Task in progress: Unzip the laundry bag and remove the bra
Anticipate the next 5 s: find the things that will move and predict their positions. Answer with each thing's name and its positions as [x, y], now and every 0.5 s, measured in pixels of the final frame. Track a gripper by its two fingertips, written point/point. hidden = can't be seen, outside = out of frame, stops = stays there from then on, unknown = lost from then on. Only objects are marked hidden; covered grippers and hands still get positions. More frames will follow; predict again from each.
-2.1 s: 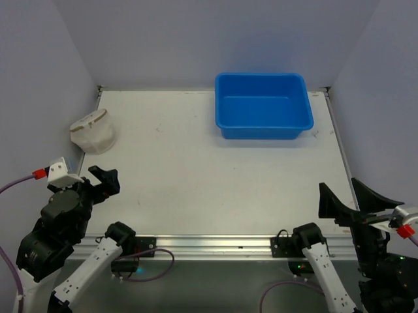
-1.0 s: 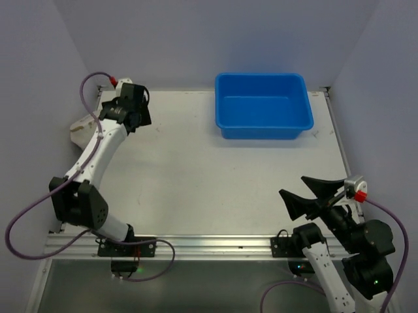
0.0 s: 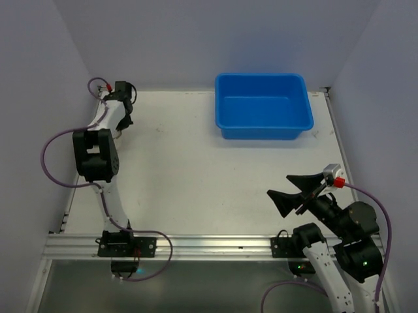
white mesh laundry bag: [103, 129] [181, 163] [213, 177] [213, 177] [213, 177] [214, 177] [216, 176] [224, 167] stops
robot's left gripper: [120, 129]/[120, 129] [195, 155]/[195, 155] [196, 164]/[220, 167] [169, 194]/[189, 189] [182, 186]/[196, 179] [187, 193]/[197, 185] [194, 188]/[194, 188] [200, 166]/[200, 166] [204, 167]/[204, 167] [204, 170]/[204, 170] [205, 171]/[205, 171]
robot's right gripper: [269, 191]/[287, 177] [261, 190]/[276, 176] [259, 191]/[274, 179] [258, 191]/[272, 180] [257, 191]/[271, 181] [256, 192]/[270, 181] [256, 193]/[269, 182] [250, 190]/[263, 180] [211, 197]/[229, 186] [206, 188]/[215, 187] [207, 188]/[214, 188]

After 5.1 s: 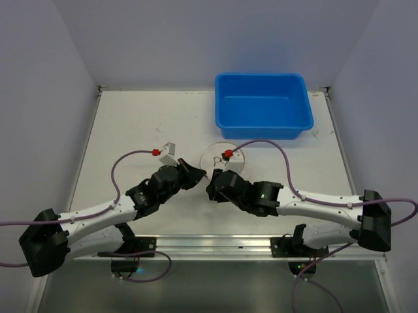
white mesh laundry bag: [223, 168] [222, 168] [221, 170] [223, 171] [223, 172] [222, 172] [224, 171] [222, 172] [218, 177] [217, 176] [215, 173]
robot's left gripper: [205, 172]/[205, 172] [205, 172]/[205, 172] [200, 174]/[200, 174] [200, 161]/[200, 161] [193, 176]/[211, 171] [210, 178]/[210, 178] [205, 164]/[205, 164] [192, 150]/[209, 147] [190, 171]/[202, 168] [203, 172]/[203, 172] [208, 161]/[208, 161]
robot's right gripper: [207, 188]/[213, 188] [212, 184]/[215, 184] [223, 187]/[223, 187] [227, 190]/[227, 190] [223, 188]/[223, 188] [223, 193]/[223, 193] [225, 191]/[225, 191] [218, 190]/[218, 190] [207, 187]/[207, 187] [209, 190]/[209, 190] [220, 191]/[220, 191]

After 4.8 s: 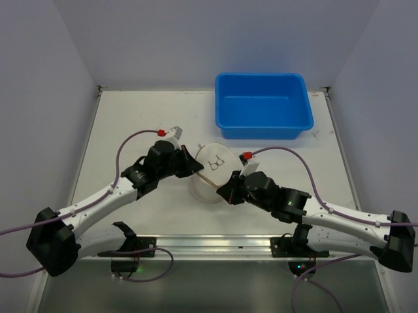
robot's left gripper: [201, 166]/[201, 166] [195, 157]/[212, 155] [196, 178]/[207, 176] [206, 174]/[206, 174] [207, 156]/[215, 156] [190, 166]/[205, 163] [209, 175]/[209, 175] [209, 160]/[209, 160] [194, 153]/[212, 152] [188, 174]/[204, 171] [203, 173]/[203, 173]
robot's right gripper: [218, 191]/[218, 191] [212, 194]/[212, 194] [201, 189]/[201, 189] [213, 196]/[213, 196] [215, 191]/[215, 191] [203, 186]/[203, 186] [208, 188]/[208, 188] [220, 192]/[220, 192] [209, 186]/[209, 186] [205, 187]/[205, 187] [212, 192]/[212, 192]

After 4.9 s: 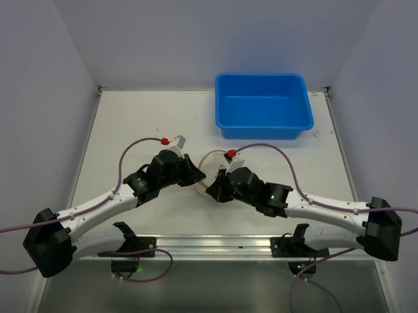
robot's left gripper: [204, 175]/[204, 175] [207, 162]/[208, 162] [190, 156]/[208, 153] [202, 173]/[202, 173] [201, 169]/[201, 169] [185, 170]/[202, 166] [185, 146]/[205, 146] [190, 167]/[204, 167] [197, 179]/[197, 179] [202, 179]/[202, 179] [203, 179]/[203, 179]
robot's right gripper: [208, 190]/[208, 190] [218, 191]/[218, 191] [207, 185]/[207, 185] [203, 185]/[203, 185] [221, 189]/[221, 189] [229, 195]/[231, 195] [232, 190]/[241, 187] [239, 185]/[255, 182] [227, 180]/[240, 177] [206, 171]/[216, 169] [204, 177]/[205, 177]

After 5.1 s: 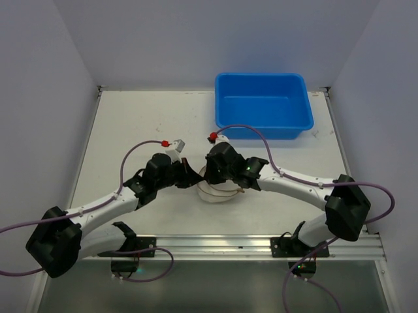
white mesh laundry bag: [220, 181] [224, 181] [228, 187] [233, 195] [233, 197] [233, 198] [230, 197] [229, 197] [229, 197] [228, 197] [220, 196]
white bra: hidden [219, 183] [218, 184] [218, 186] [217, 186] [215, 187] [214, 187] [213, 187] [213, 187] [212, 187] [205, 187]
robot's right gripper: [205, 177]/[205, 177] [235, 164]/[235, 164] [256, 204]/[269, 207] [238, 176]/[255, 176] [212, 180]/[227, 179] [220, 183]/[234, 186] [214, 183]/[228, 186] [212, 176]/[225, 177] [210, 178]/[224, 181] [212, 179]/[227, 183] [207, 181]/[214, 182]

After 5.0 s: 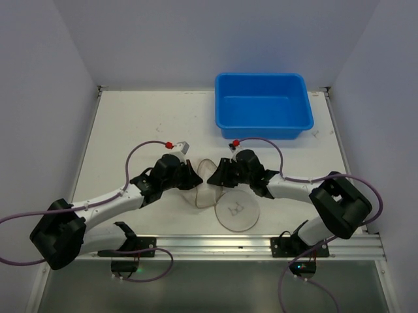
white mesh laundry bag: [219, 196] [219, 196] [218, 196] [217, 195] [218, 196] [221, 198] [221, 198] [222, 198] [227, 197] [228, 192] [228, 189]
white bra: [205, 186] [205, 186] [202, 186] [202, 186] [202, 186] [204, 188] [204, 188] [205, 187] [208, 188] [213, 189] [215, 191]
robot's left gripper: [202, 181]/[202, 181] [200, 180]/[200, 180] [181, 180]/[200, 178] [177, 179]/[195, 176] [183, 180]/[185, 180] [188, 182]/[188, 182] [188, 182]/[188, 182] [191, 183]/[191, 183] [190, 182]/[191, 182] [193, 182]/[194, 182] [198, 181]/[199, 181]
robot's right gripper: [208, 181]/[213, 181] [212, 178]/[212, 178] [207, 182]/[217, 183] [205, 178]/[216, 177] [200, 172]/[212, 172] [197, 178]/[213, 178] [197, 180]/[213, 180] [203, 181]/[203, 181] [213, 183]/[213, 183] [221, 190]/[221, 190] [223, 187]/[223, 187]

